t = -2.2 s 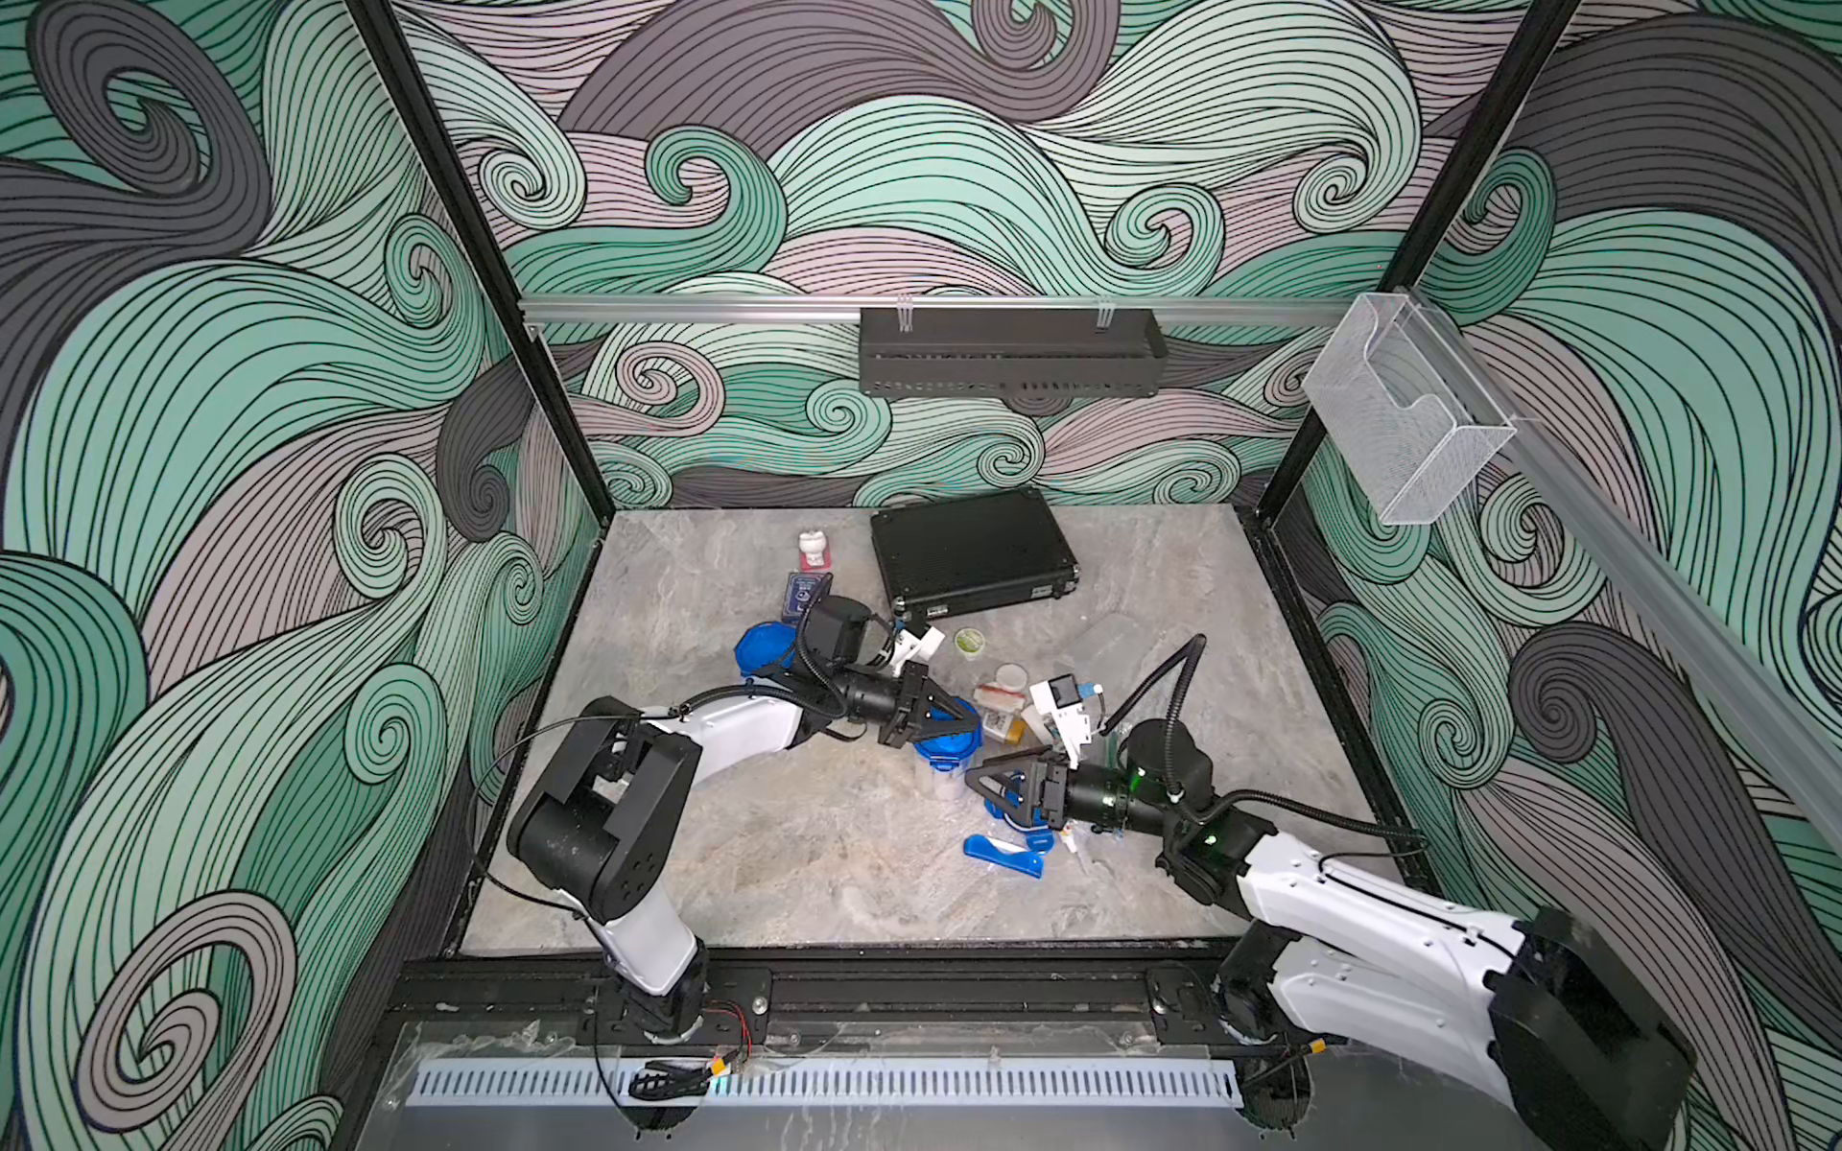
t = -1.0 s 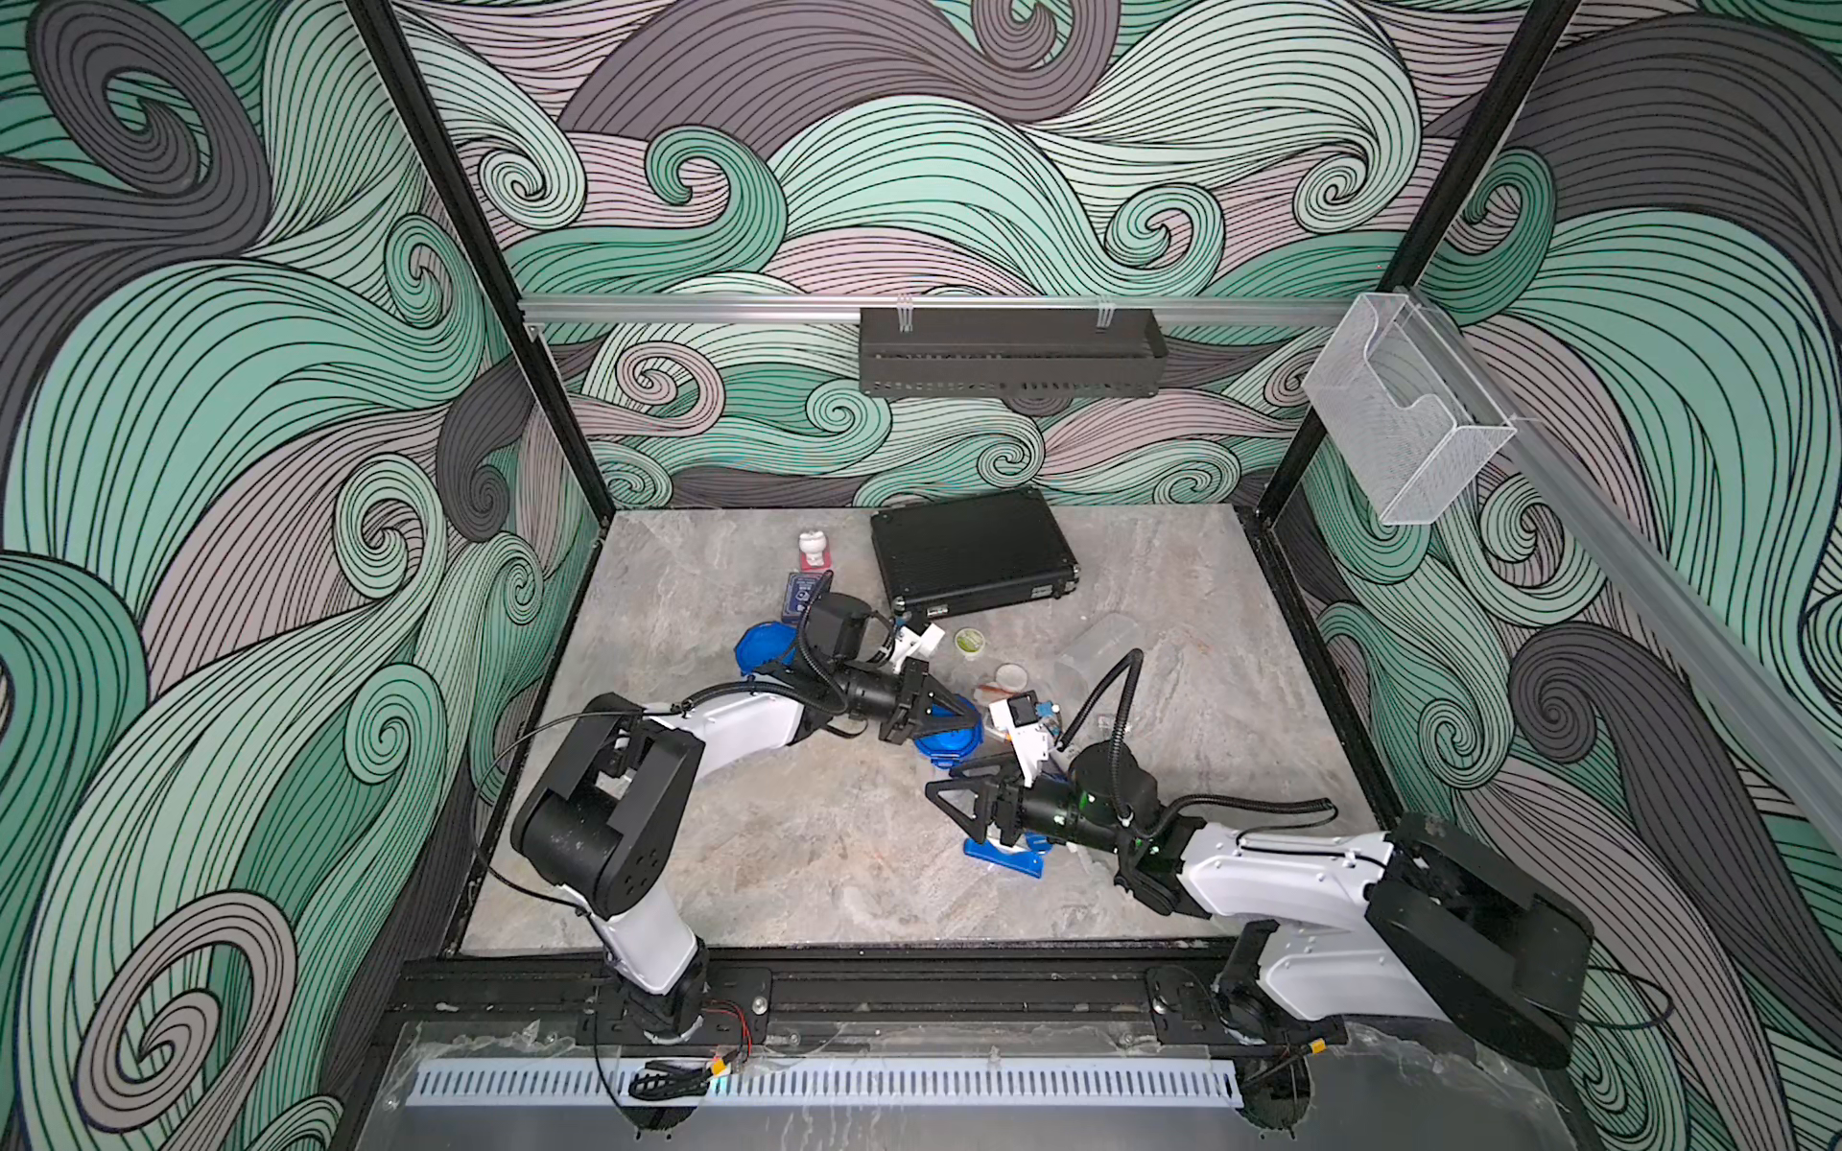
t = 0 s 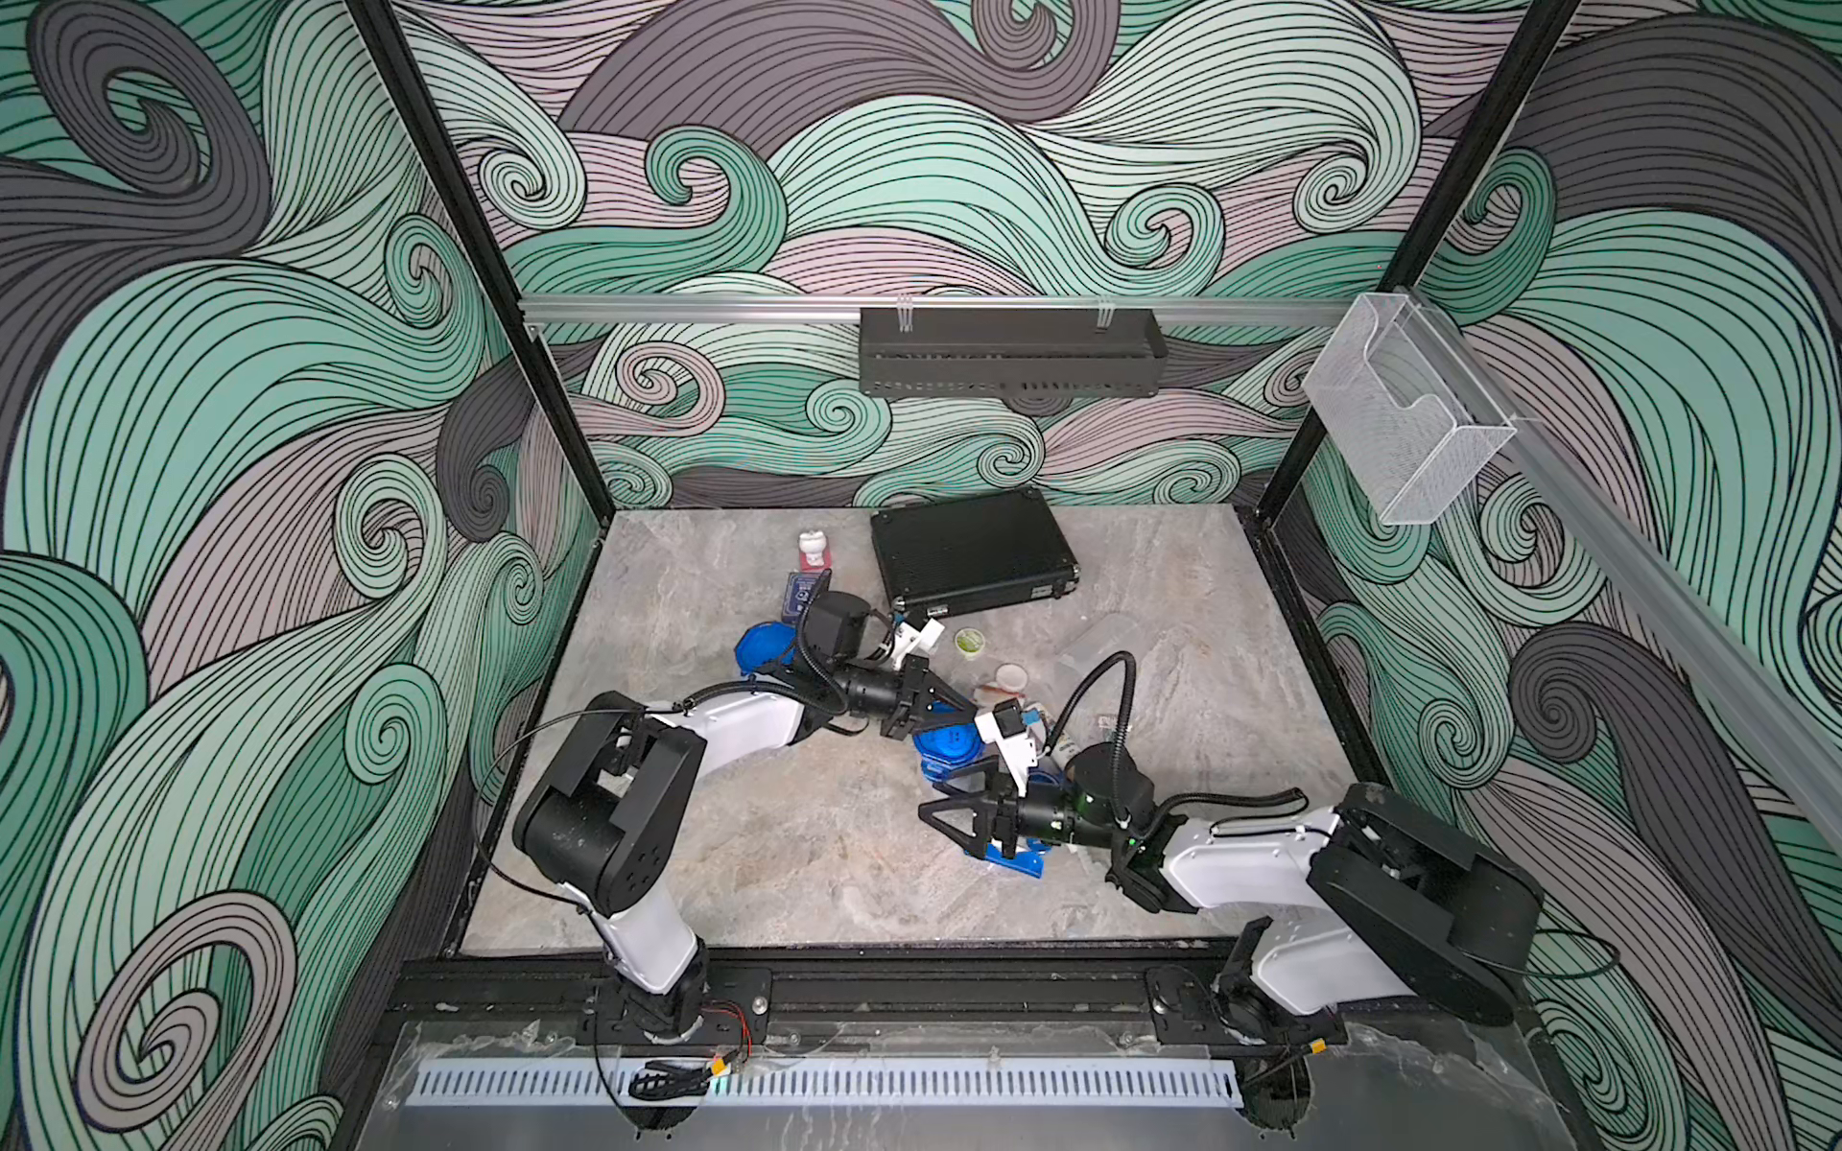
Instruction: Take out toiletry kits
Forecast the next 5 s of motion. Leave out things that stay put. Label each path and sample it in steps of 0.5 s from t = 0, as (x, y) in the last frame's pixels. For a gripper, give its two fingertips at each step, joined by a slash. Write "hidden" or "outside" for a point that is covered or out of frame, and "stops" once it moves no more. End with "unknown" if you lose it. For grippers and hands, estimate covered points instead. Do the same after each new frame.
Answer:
robot's left gripper: (971, 724)/(972, 723) (973, 721)/(974, 720) (966, 698)/(979, 691) (913, 713)/(933, 707) (890, 823)/(898, 820) (912, 800)/(921, 796) (897, 779)/(911, 773) (873, 777)/(888, 772) (947, 708)/(954, 705) (964, 730)/(967, 728) (972, 737)/(974, 736)
robot's right gripper: (919, 811)/(932, 783) (906, 819)/(909, 774) (947, 822)/(950, 760) (989, 740)/(1018, 708) (976, 707)/(1006, 710) (941, 727)/(966, 739) (943, 755)/(970, 767) (956, 772)/(986, 773) (975, 765)/(1005, 760) stops

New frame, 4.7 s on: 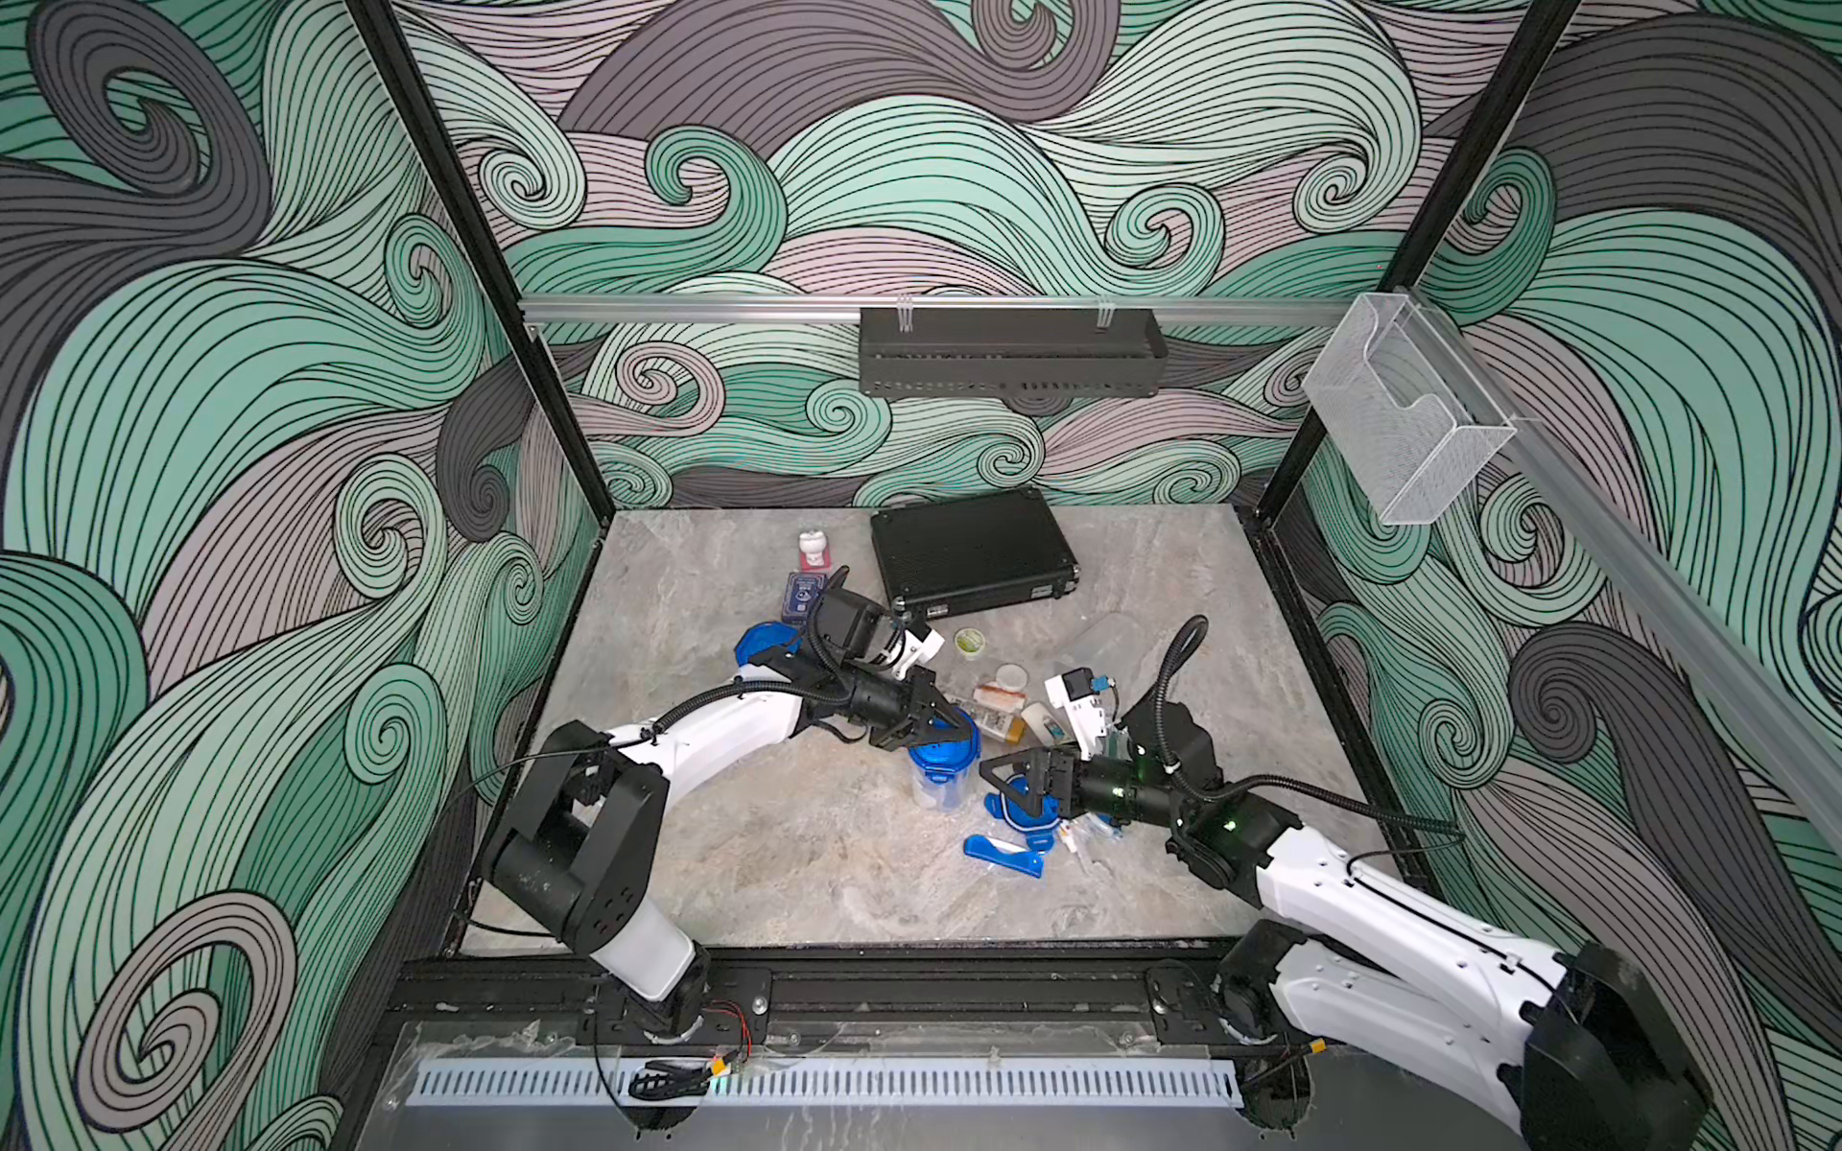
robot's left gripper: (967, 734)/(969, 733) (975, 738)/(976, 737) (977, 738)/(979, 737) (976, 735)/(978, 734) (977, 735)/(978, 734) (977, 735)/(978, 734) (977, 736)/(978, 735) (976, 737)/(977, 736) (979, 733)/(980, 732) (976, 720)/(982, 716) (915, 707)/(949, 691)
robot's right gripper: (980, 768)/(1013, 763) (977, 765)/(1004, 759) (943, 788)/(966, 770) (932, 801)/(955, 780) (943, 807)/(970, 786) (929, 798)/(955, 777) (927, 801)/(950, 780) (923, 808)/(937, 788) (929, 808)/(939, 769) (978, 795)/(998, 742) (989, 787)/(1014, 738)

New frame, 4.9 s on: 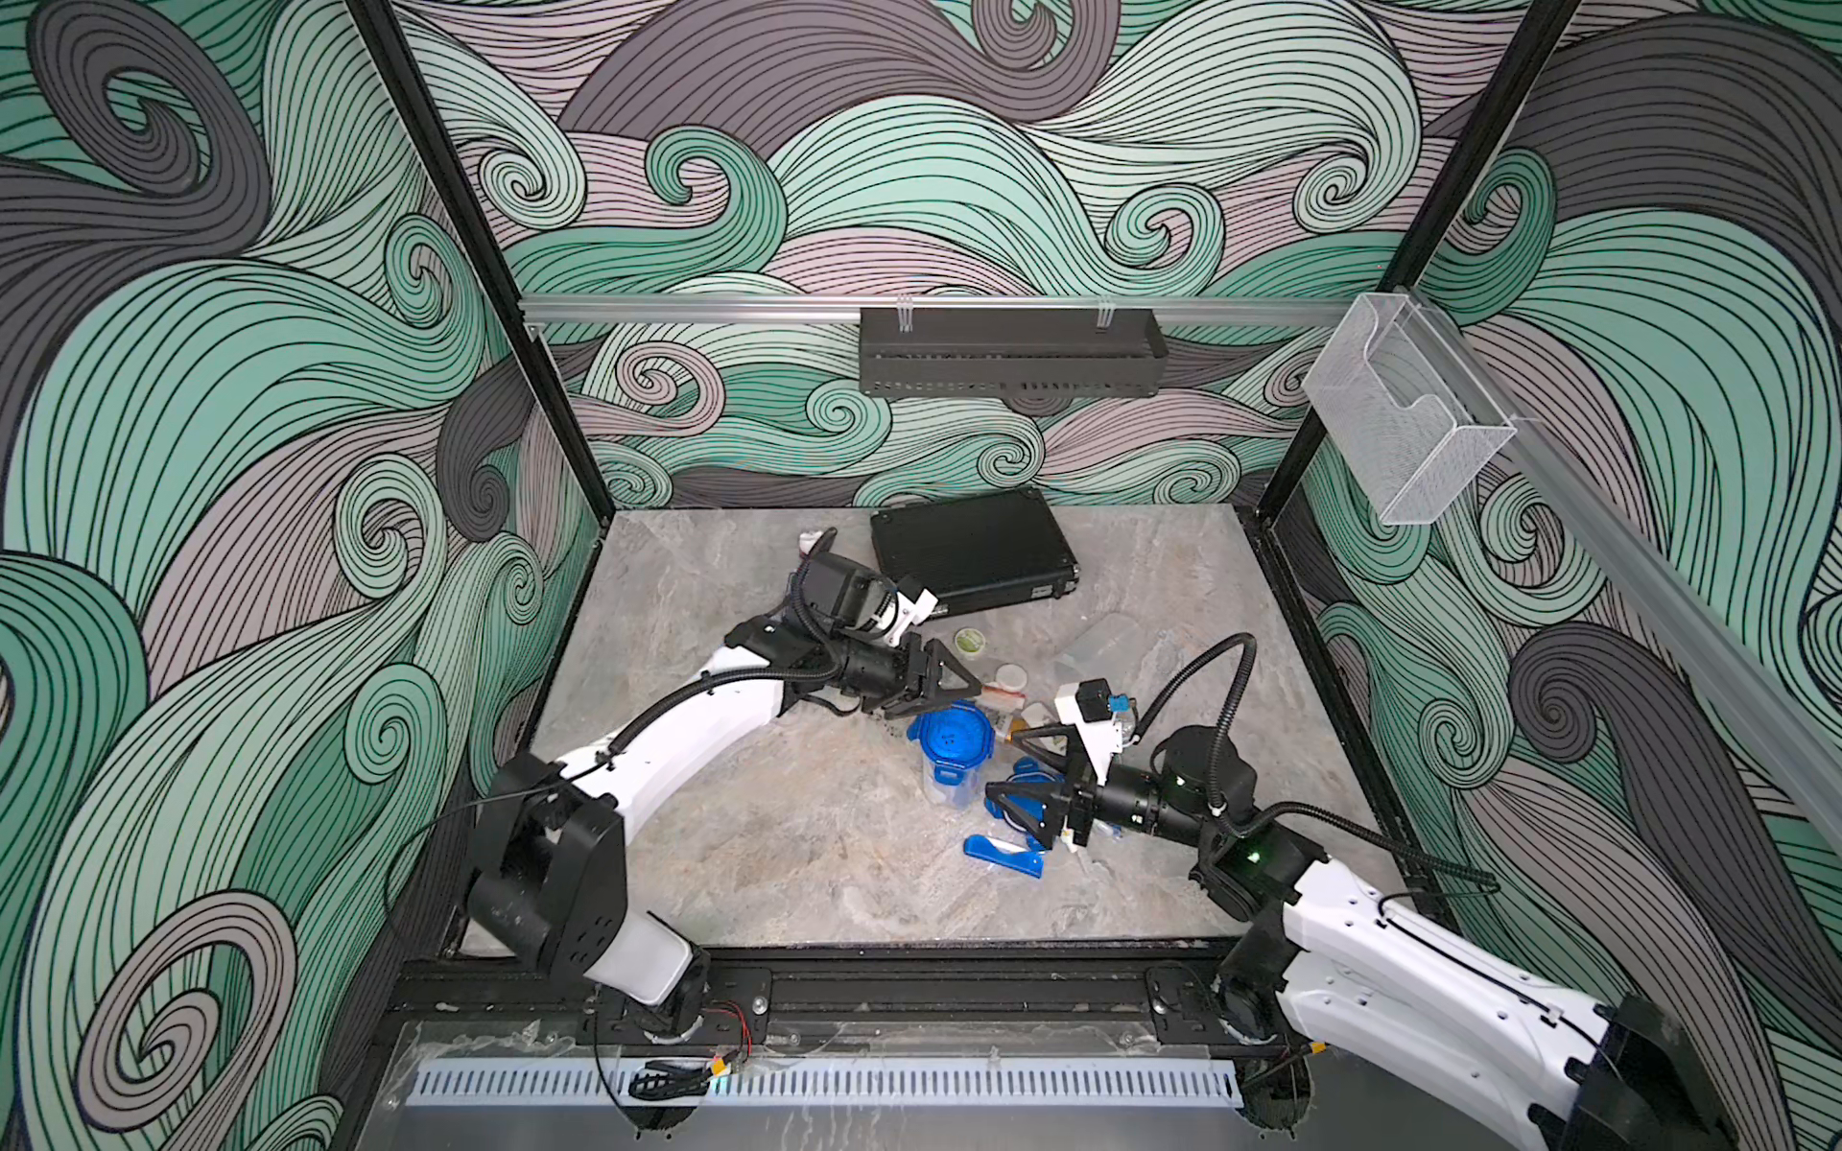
blue container lid: (956, 737) (958, 737) (961, 734) (991, 746) (1023, 765) (1016, 777) stops
robot's left gripper: (948, 700)/(976, 687) (902, 754)/(935, 732) (917, 734)/(938, 719) (922, 723)/(930, 718) (925, 719)/(927, 718) (908, 720)/(911, 719) (860, 739)/(883, 738) (832, 747)/(863, 749) (829, 749)/(860, 751) stops
robot's right gripper: (986, 788)/(1010, 739) (992, 789)/(1017, 740) (991, 790)/(1016, 742) (990, 791)/(1015, 744) (1001, 779)/(1037, 736) (1030, 749)/(1077, 741) (983, 808)/(1015, 756) (951, 814)/(986, 750) (930, 794)/(965, 736) (933, 785)/(959, 740) (912, 753)/(939, 713)

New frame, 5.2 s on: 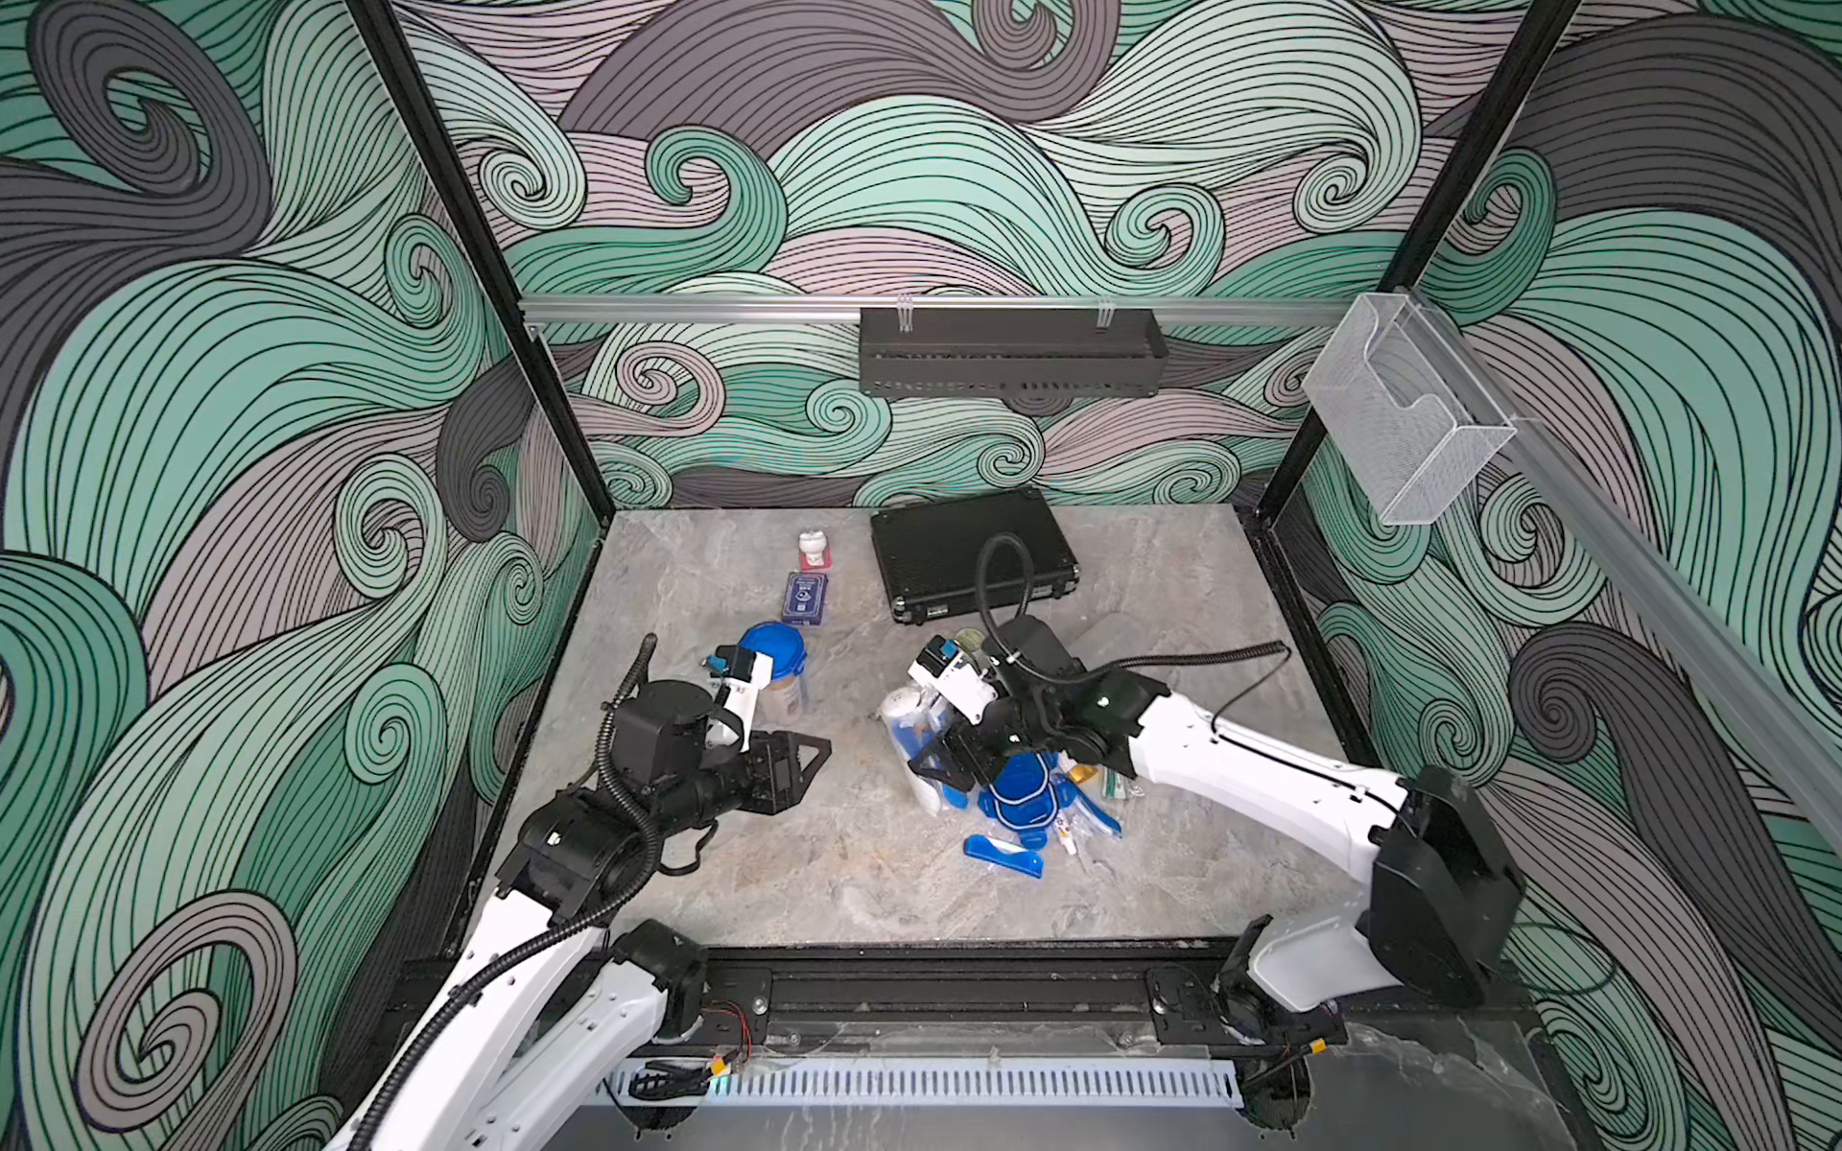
clear plastic container: (924, 745) (919, 777) (898, 758) (873, 727) (850, 691) (843, 676) (843, 676) (843, 680) (844, 709) (852, 757) (867, 749)
small round white jar: (904, 711) (889, 749) (887, 771) (889, 789) stops
robot's left gripper: (793, 744)/(828, 746) (774, 740)/(811, 742) (775, 740)/(813, 742) (798, 743)/(837, 747) (788, 738)/(828, 741) (774, 707)/(841, 714) (798, 692)/(852, 699) (802, 698)/(851, 705) (787, 735)/(838, 742) (792, 756)/(844, 763) (800, 737)/(852, 747)
robot's right gripper: (914, 764)/(942, 728) (909, 803)/(949, 790) (895, 791)/(939, 791) (867, 749)/(900, 782) (850, 660)/(855, 707) (846, 648)/(845, 696) (844, 651)/(842, 699) (848, 655)/(847, 706) (901, 646)/(900, 711) (941, 660)/(960, 717) (958, 697)/(988, 746)

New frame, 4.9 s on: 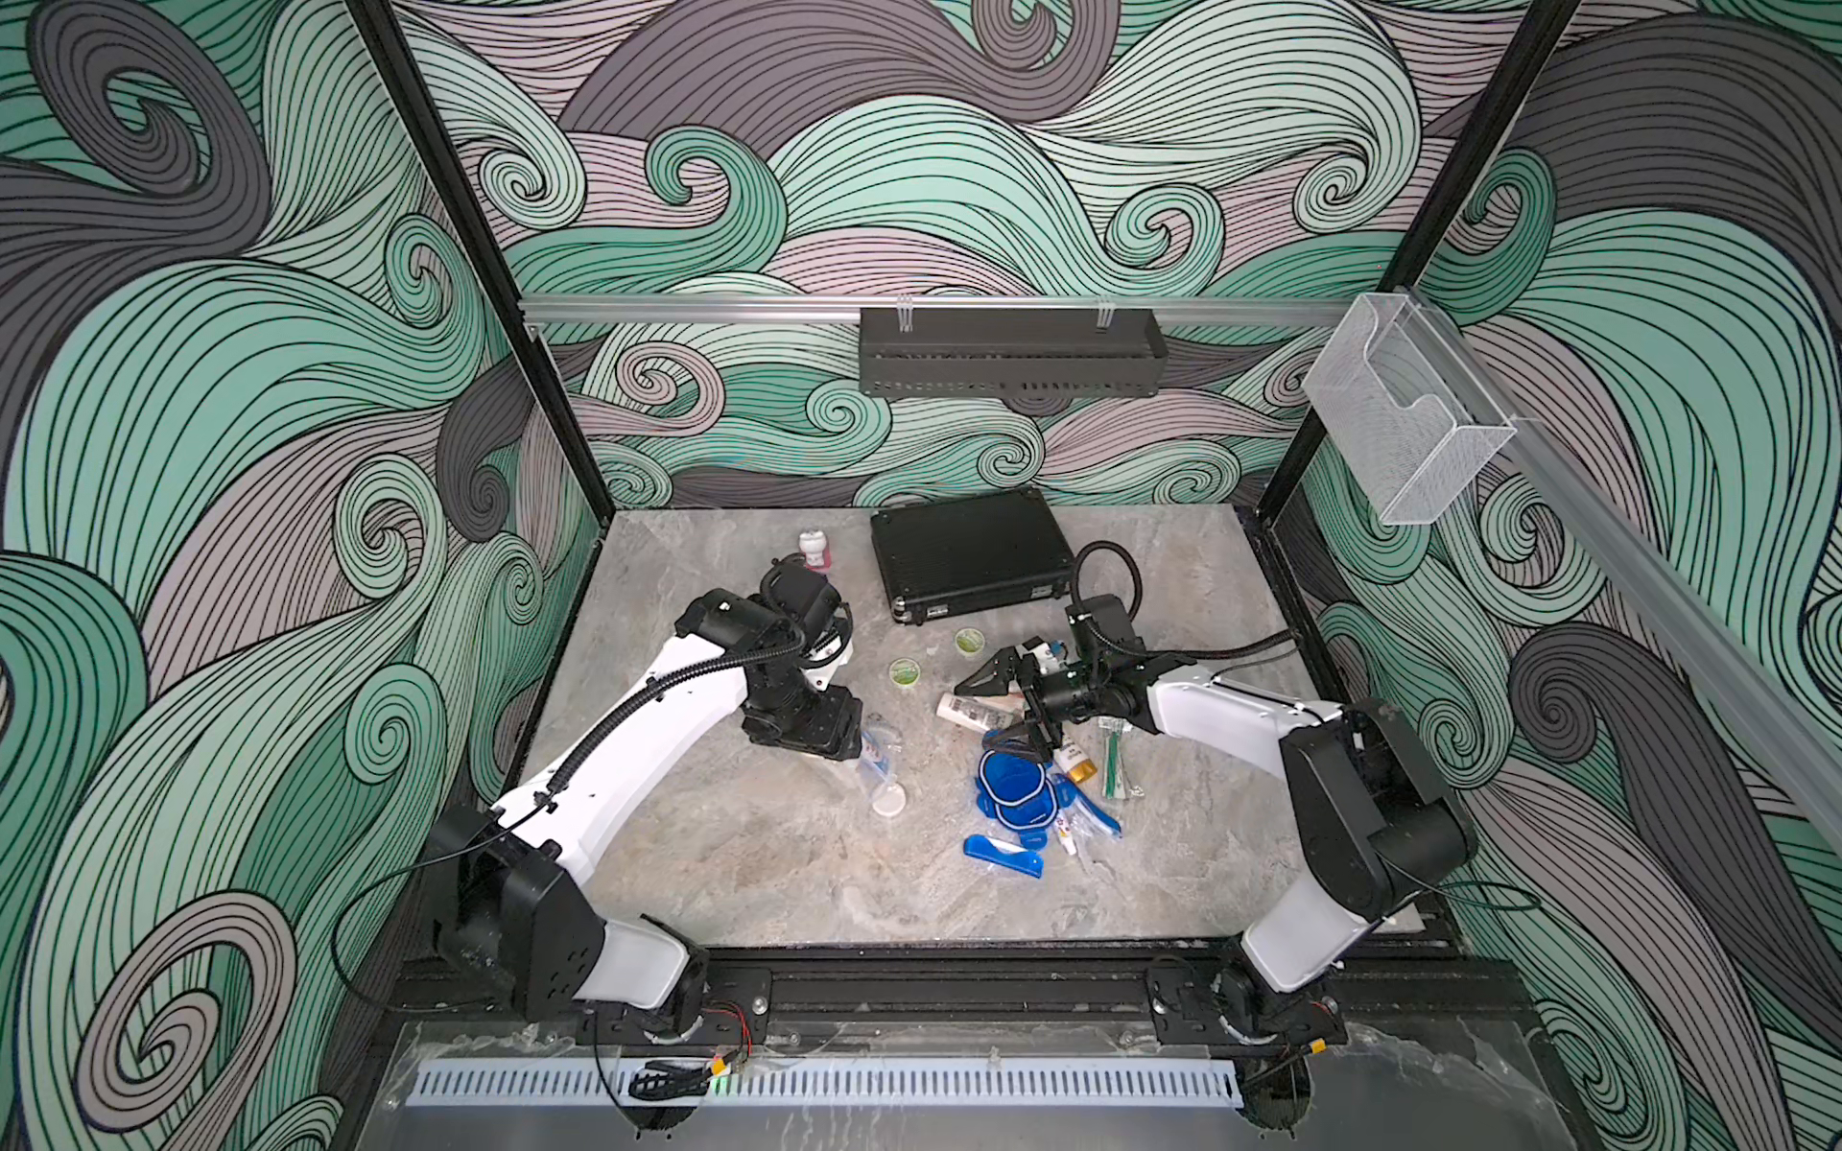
small round white jar: (889, 800) (889, 800) (889, 800) (889, 800) (889, 800) (889, 800) (889, 800) (884, 809) (875, 823) stops
robot's left gripper: (803, 743)/(854, 751) (808, 740)/(858, 754) (811, 725)/(861, 742) (800, 746)/(851, 760) (813, 744)/(863, 756) (826, 737)/(874, 742) (825, 744)/(872, 746) (804, 734)/(858, 737) (723, 718)/(791, 723) (722, 739)/(789, 742) (746, 741)/(804, 750)
robot's right gripper: (956, 692)/(983, 743) (973, 712)/(1011, 741) (977, 722)/(1018, 747) (977, 724)/(1018, 748) (953, 738)/(993, 749) (911, 814)/(928, 727) (842, 783)/(854, 708) (832, 762)/(849, 703) (843, 766)/(859, 711) (833, 767)/(847, 711) (837, 789)/(845, 728)

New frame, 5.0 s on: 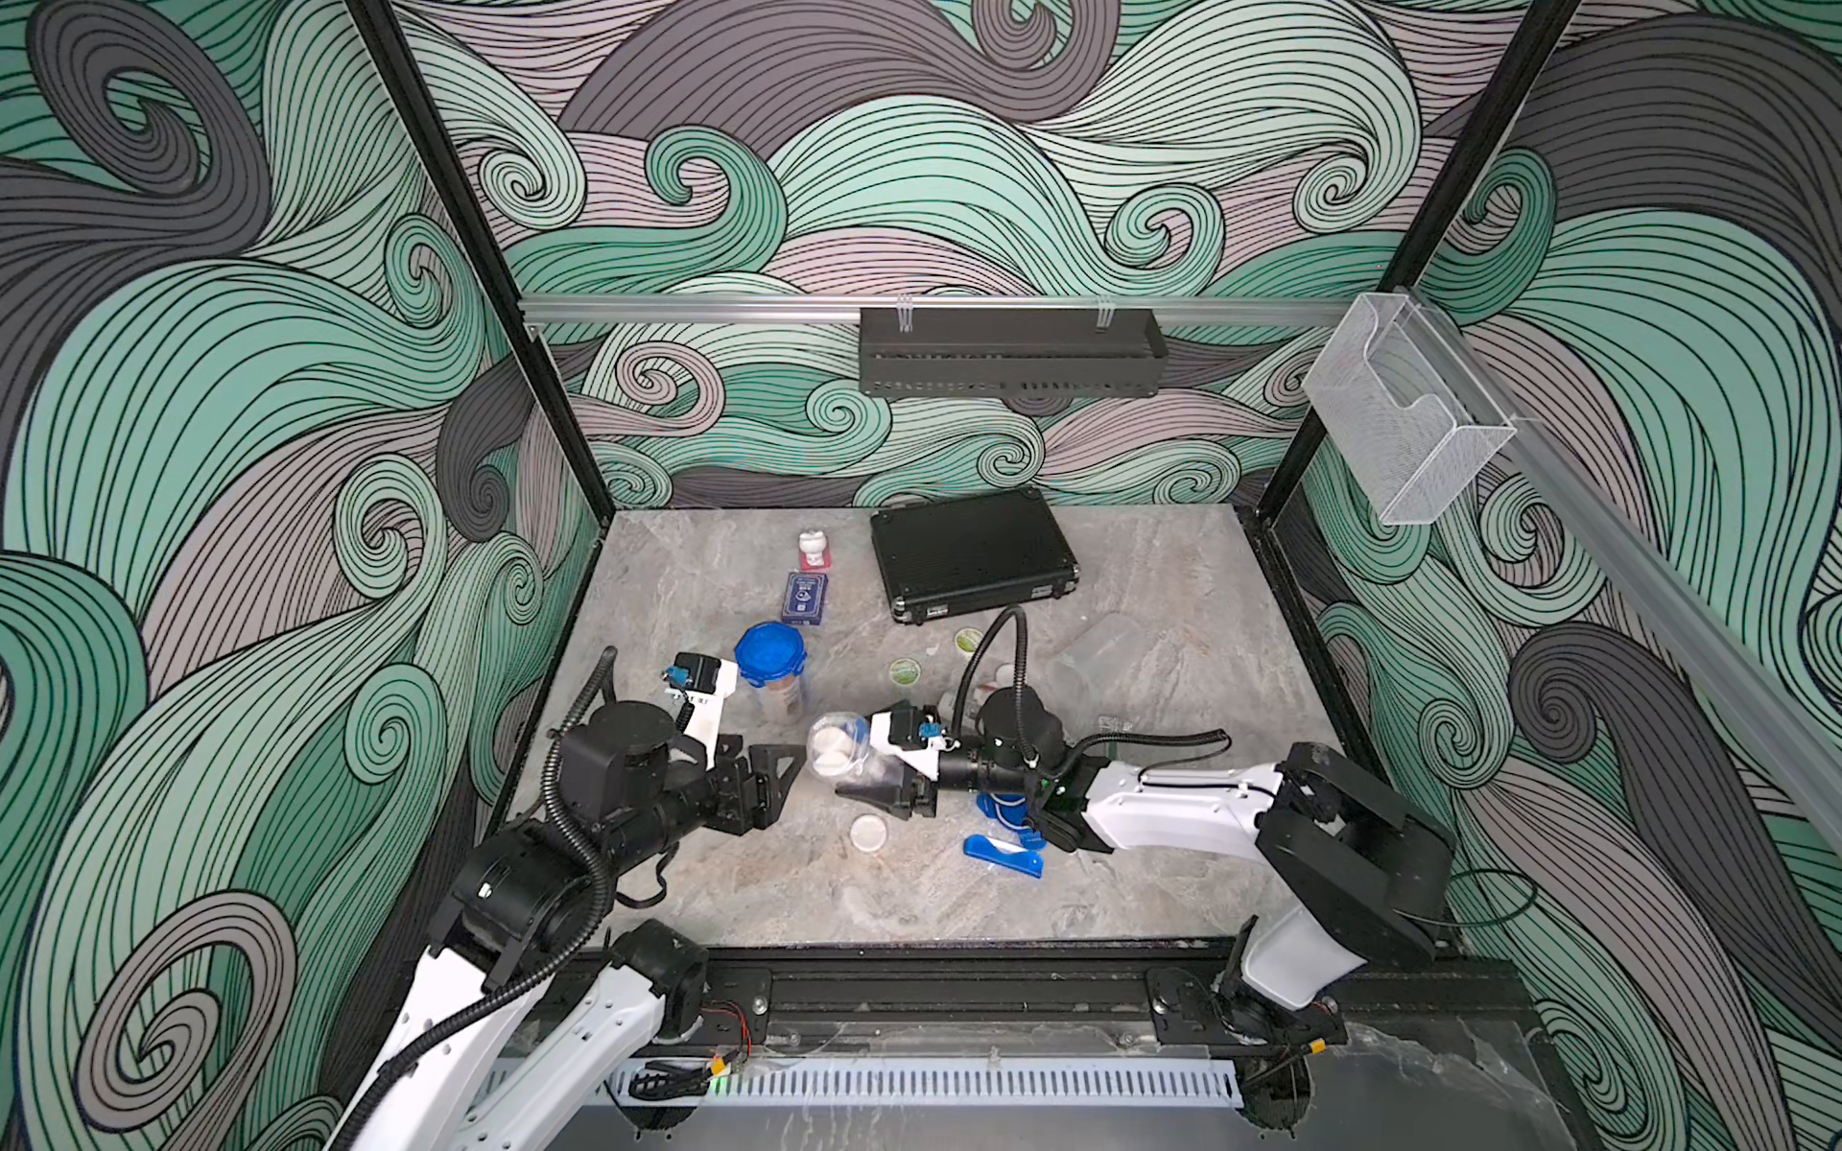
clear plastic container: (849, 748) (842, 705) (837, 731) (837, 744) (842, 713) (851, 685) (867, 683) (850, 718) (832, 761) (846, 787) (855, 794)
robot's left gripper: (746, 741)/(804, 750) (707, 734)/(768, 739) (698, 744)/(760, 745) (695, 745)/(758, 746) (691, 747)/(754, 749) (687, 749)/(750, 751) (683, 751)/(748, 753) (683, 750)/(748, 753) (688, 749)/(754, 752) (748, 749)/(813, 760) (807, 753)/(864, 768)
robot's right gripper: (837, 789)/(845, 728) (807, 744)/(815, 676) (795, 736)/(804, 667) (810, 735)/(820, 668) (822, 745)/(830, 677) (829, 761)/(839, 698) (832, 752)/(843, 687) (837, 768)/(847, 708) (825, 804)/(829, 739) (840, 827)/(839, 761) (847, 834)/(843, 764)

